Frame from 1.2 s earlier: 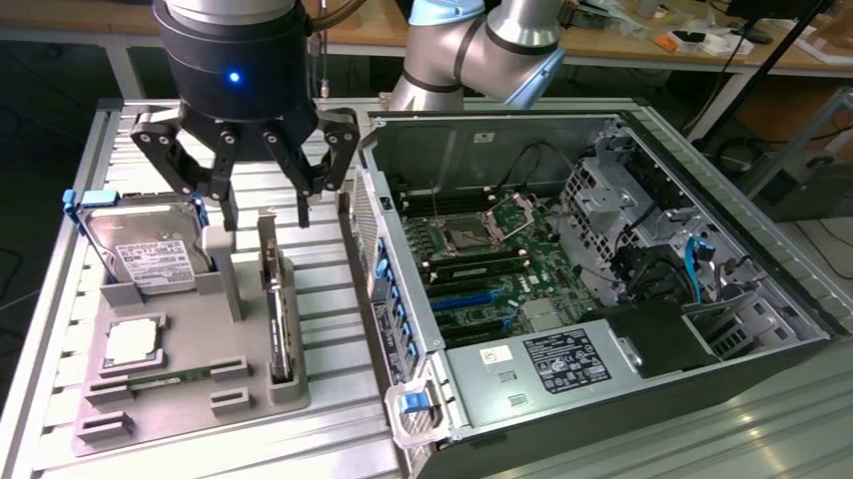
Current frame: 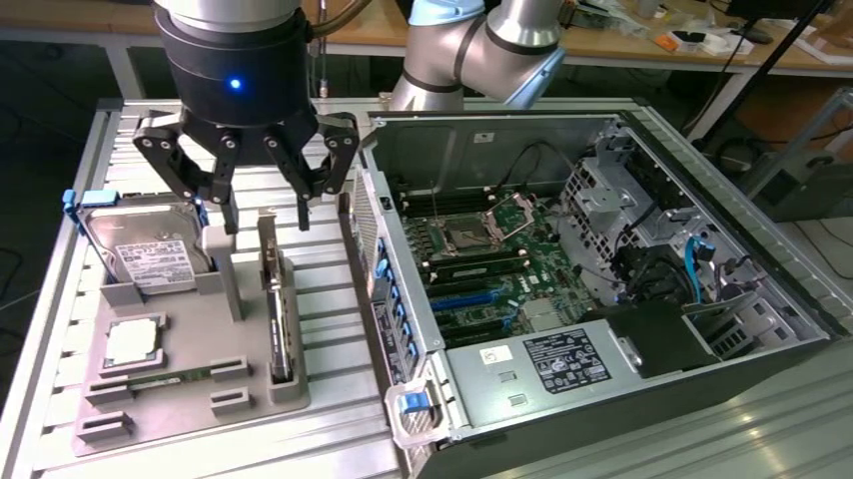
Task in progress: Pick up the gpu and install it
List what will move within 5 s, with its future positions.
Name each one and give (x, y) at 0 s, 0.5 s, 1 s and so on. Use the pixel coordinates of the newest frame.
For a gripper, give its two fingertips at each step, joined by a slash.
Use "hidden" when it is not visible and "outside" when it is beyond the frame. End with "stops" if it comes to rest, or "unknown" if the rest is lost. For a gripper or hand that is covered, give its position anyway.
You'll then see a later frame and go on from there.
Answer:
gripper: (300, 221)/(237, 224) (300, 222)/(237, 226) (301, 223)/(237, 226) (301, 225)/(237, 228) (301, 227)/(238, 230) (301, 228)/(238, 232) (301, 230)/(238, 233) (301, 233)/(239, 236) (302, 235)/(239, 239) stops

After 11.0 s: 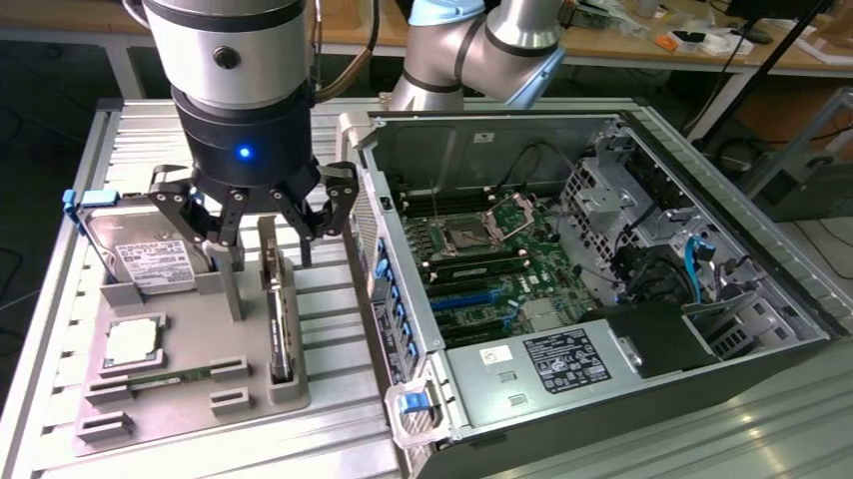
gripper: (303, 258)/(243, 262) (303, 259)/(243, 263) (303, 260)/(243, 264) (303, 261)/(244, 265) (304, 262)/(244, 267) (304, 264)/(244, 268) (304, 265)/(244, 269) (304, 267)/(245, 272) (304, 271)/(245, 275) stops

